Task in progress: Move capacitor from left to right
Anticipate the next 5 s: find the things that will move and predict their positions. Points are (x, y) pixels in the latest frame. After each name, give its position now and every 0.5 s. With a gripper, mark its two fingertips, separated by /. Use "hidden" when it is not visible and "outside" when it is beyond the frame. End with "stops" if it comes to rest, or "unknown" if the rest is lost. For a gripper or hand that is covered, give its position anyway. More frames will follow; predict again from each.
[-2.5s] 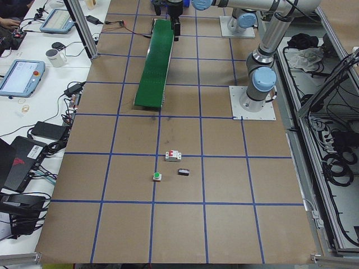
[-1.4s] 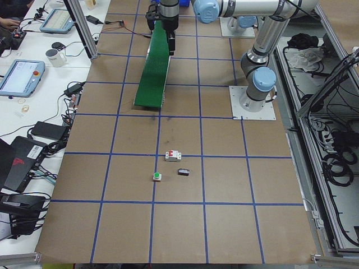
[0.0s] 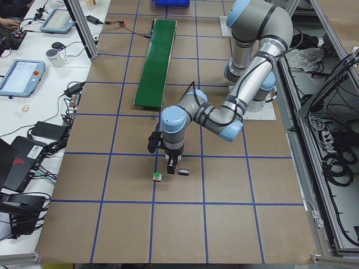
dark cylindrical capacitor: (183, 172) (183, 172) (183, 172) (183, 172) (183, 172) (183, 172) (184, 172) (185, 167) (181, 148) (167, 122) (156, 100)
robot's left gripper: (172, 174)/(176, 157) (171, 176)/(175, 159) (173, 178)/(177, 162) (178, 181)/(182, 164) (180, 181)/(183, 165) (181, 179)/(183, 166) (182, 175)/(183, 169) (184, 171)/(185, 165) (182, 154)/(183, 148) (162, 119)/(163, 113) (154, 90)/(154, 86)

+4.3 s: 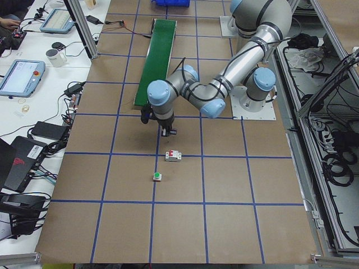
dark cylindrical capacitor: (171, 132) (161, 109) (150, 87) (145, 82) (143, 83) (147, 84) (149, 82) (150, 79) (151, 75) (152, 70) (153, 66)
robot's left gripper: (170, 136)/(171, 130) (157, 98)/(157, 93) (150, 85)/(150, 81) (142, 85)/(143, 81) (141, 86)/(142, 81) (146, 87)/(147, 83) (147, 87)/(148, 82) (148, 81)/(149, 71) (161, 62)/(161, 51) (169, 40)/(168, 29) (170, 36)/(170, 25)
robot's right gripper: outside outside outside outside outside outside outside outside outside (169, 8)/(171, 1) (162, 24)/(164, 17)

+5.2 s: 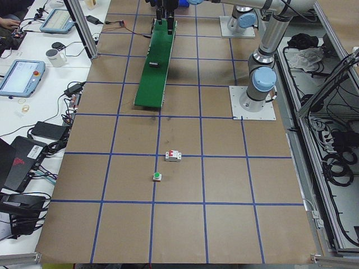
dark cylindrical capacitor: (154, 64) (155, 60) (155, 56) (156, 51) (158, 46) (158, 43) (159, 39) (160, 36) (161, 32) (161, 28) (161, 26)
robot's right gripper: (161, 25)/(164, 19) (161, 32)/(163, 28) (161, 33)/(162, 29) (161, 33)/(162, 28) (161, 33)/(162, 28) (160, 33)/(161, 28) (159, 33)/(160, 28) (158, 34)/(160, 29) (158, 33)/(160, 27) (160, 32)/(161, 28) (159, 27)/(159, 24)

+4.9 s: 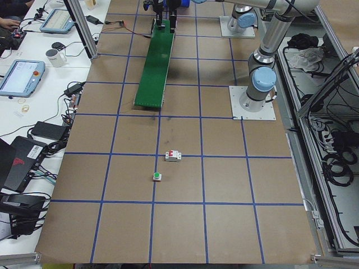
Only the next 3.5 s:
robot's right gripper: (160, 29)/(161, 26) (157, 11)/(157, 8) outside outside outside outside outside outside

